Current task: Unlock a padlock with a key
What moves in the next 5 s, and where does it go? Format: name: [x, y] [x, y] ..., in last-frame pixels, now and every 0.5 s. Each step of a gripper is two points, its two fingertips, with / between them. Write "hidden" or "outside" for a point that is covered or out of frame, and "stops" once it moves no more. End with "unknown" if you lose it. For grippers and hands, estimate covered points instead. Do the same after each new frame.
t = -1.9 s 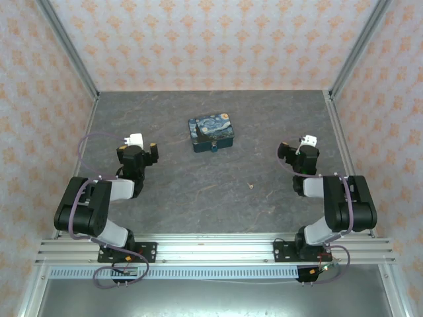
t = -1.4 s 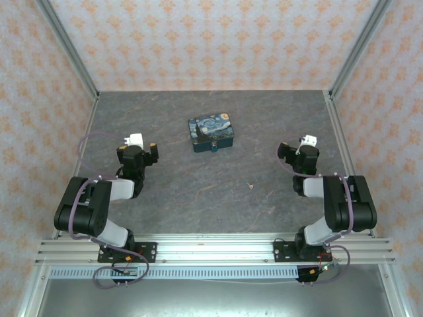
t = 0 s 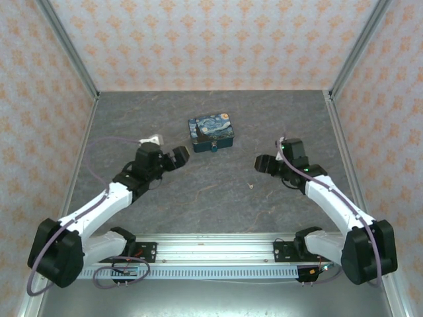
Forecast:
small silver key: [251, 186] [251, 186] [251, 186] [250, 186] [243, 170] [232, 153] [222, 147] [220, 146] [220, 150] stops
robot's left gripper: [166, 156]/[186, 150] [189, 162]/[208, 157] [188, 161]/[207, 156] [187, 162]/[206, 156] [184, 159]/[203, 153] [205, 136]/[214, 135] [217, 139]/[221, 140] [220, 141]/[222, 142] [221, 142]/[221, 142] [216, 142]/[216, 142] [217, 141]/[217, 141]
robot's right gripper: [257, 164]/[272, 163] [251, 186]/[260, 185] [249, 184]/[254, 184] [249, 185]/[251, 185] [248, 179]/[248, 179] [234, 147]/[234, 147] [224, 147]/[224, 147] [224, 147]/[224, 147] [225, 151]/[228, 146] [224, 150]/[229, 143] [217, 154]/[220, 148]

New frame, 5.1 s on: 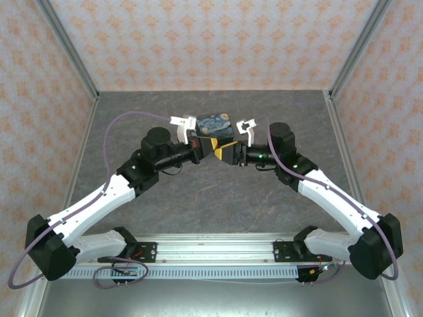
blue Starry Night tin box: [211, 133] [211, 133] [211, 133] [211, 133] [211, 133] [211, 133] [220, 139] [229, 145] [230, 147] [232, 149] [233, 152]
small silver key: [216, 150] [216, 150] [220, 149] [237, 146] [248, 147] [260, 148] [265, 149] [270, 150] [261, 148] [253, 147] [245, 145]
small blue padlock: hidden hidden hidden [214, 147] [214, 147] [214, 147] hidden hidden hidden hidden [223, 165]
robot's left gripper: [217, 141]/[217, 141] [217, 141]/[217, 141] [209, 139]/[217, 142] [185, 129]/[204, 128] [225, 113]/[240, 115] [234, 124]/[248, 126] [233, 133]/[246, 135] [235, 151]/[249, 154] [245, 161]/[259, 164] [246, 151]/[260, 154] [209, 158]/[223, 159]
robot's right gripper: [216, 154]/[219, 149] [217, 152]/[218, 150] [222, 151]/[222, 151] [242, 152]/[242, 152] [258, 153]/[258, 153] [262, 154]/[262, 154] [266, 155]/[266, 155] [271, 156]/[271, 156] [277, 154]/[277, 154] [273, 154]/[273, 154] [244, 150]/[244, 150]

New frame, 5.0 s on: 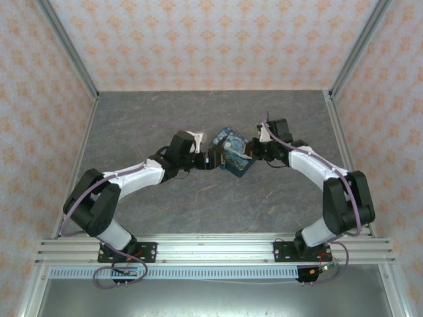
small silver key: [245, 145] [241, 143] [239, 141] [239, 141] [239, 141] [239, 141] [240, 139] [247, 149] [240, 171] [238, 172] [236, 171]
small blue padlock: [223, 165] hidden hidden hidden hidden hidden hidden hidden hidden [231, 162] [231, 162]
robot's left gripper: [209, 157]/[223, 158] [218, 162]/[230, 163] [221, 161]/[231, 162] [222, 161]/[232, 165] [224, 161]/[233, 165] [226, 162]/[232, 165] [227, 162]/[231, 165] [226, 162]/[231, 163] [230, 162]/[233, 162] stops
robot's right gripper: [244, 150]/[244, 150] [238, 146]/[238, 146] [238, 146]/[238, 146] [238, 145]/[238, 145] [238, 145]/[238, 145] [238, 145]/[238, 145] [239, 144]/[239, 144] [247, 152]/[247, 152] [242, 175]/[242, 175] [239, 177]/[239, 177] [236, 174]/[236, 174]

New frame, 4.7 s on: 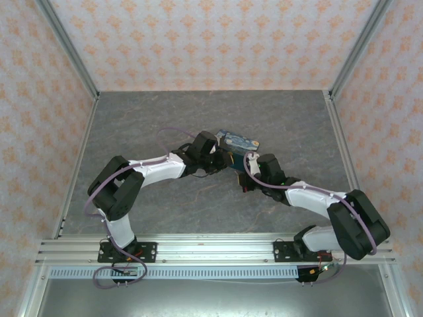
small silver key: [237, 172] [235, 170] [234, 168] [234, 166] stops
robot's right gripper: [238, 177]/[238, 177] [236, 172]/[236, 172] [235, 171]/[235, 171] [234, 167]/[234, 167] stops

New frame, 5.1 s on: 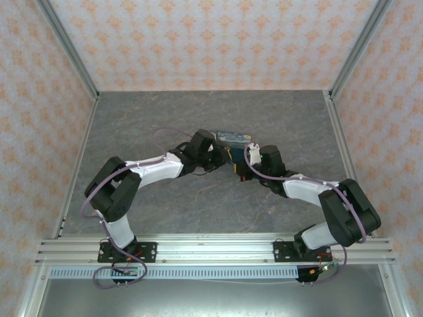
robot's left gripper: [230, 161]/[232, 159] [229, 161]/[232, 160] [229, 162]/[232, 160] [227, 172]/[233, 168] [220, 172]/[228, 165] [223, 170]/[228, 164] [226, 169]/[230, 163] [229, 165]/[230, 163] [229, 163]/[229, 162] stops
robot's right gripper: [234, 166]/[234, 166] [231, 165]/[231, 165] [231, 165]/[231, 165] [232, 170]/[232, 170] [231, 171]/[231, 171] [229, 172]/[229, 172] [229, 172]/[229, 172] [229, 170]/[231, 171] [236, 164]/[243, 161] [235, 171]/[241, 161] [234, 171]/[239, 159]

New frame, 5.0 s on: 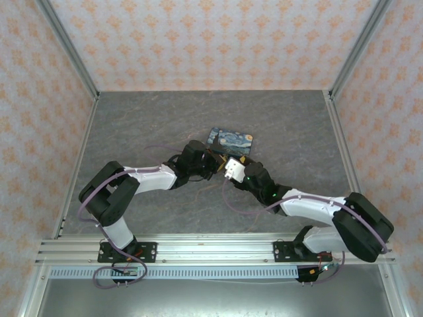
blue Starry Night tin box: [229, 147] [229, 147] [229, 147] [229, 147] [227, 146] [226, 146] [226, 146] [226, 147] [226, 147] [221, 146] [219, 147]
small silver key: hidden hidden hidden hidden [224, 166] [224, 167] [223, 172] [225, 173] [219, 174] stops
robot's left gripper: [226, 162]/[226, 162] [226, 162]/[226, 162] [226, 162]/[226, 162] [225, 161]/[225, 161] [223, 162]/[223, 162] [223, 165]/[226, 161] [205, 165]/[212, 156] [198, 144]/[209, 135] [201, 146]/[213, 140] [195, 154]/[207, 147] [192, 159]/[203, 152]
robot's right gripper: [234, 171]/[239, 159] [229, 170]/[232, 160] [227, 167]/[228, 165] [226, 166]/[226, 166] [224, 166]/[224, 166] [225, 168]/[225, 168] [224, 171]/[224, 171] [227, 174]/[227, 174] [228, 171]/[235, 170] [229, 159]/[237, 158] [227, 166]/[235, 165]

